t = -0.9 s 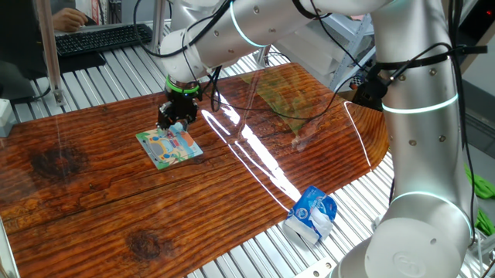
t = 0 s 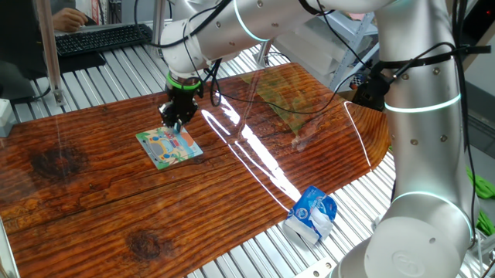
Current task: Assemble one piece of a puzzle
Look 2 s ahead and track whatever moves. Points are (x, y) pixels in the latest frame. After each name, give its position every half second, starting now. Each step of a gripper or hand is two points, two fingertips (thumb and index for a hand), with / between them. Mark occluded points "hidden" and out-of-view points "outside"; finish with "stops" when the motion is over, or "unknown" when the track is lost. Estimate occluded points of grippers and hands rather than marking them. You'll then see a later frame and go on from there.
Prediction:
human hand: (84, 19)/(87, 21) (84, 19)/(87, 21) (84, 19)/(87, 21) (99, 15)/(106, 15) (115, 12)/(124, 10)
gripper: (172, 133)/(177, 131) (173, 133)/(176, 132) (175, 129)/(175, 129) (181, 121)/(181, 121) (187, 117)/(187, 117)

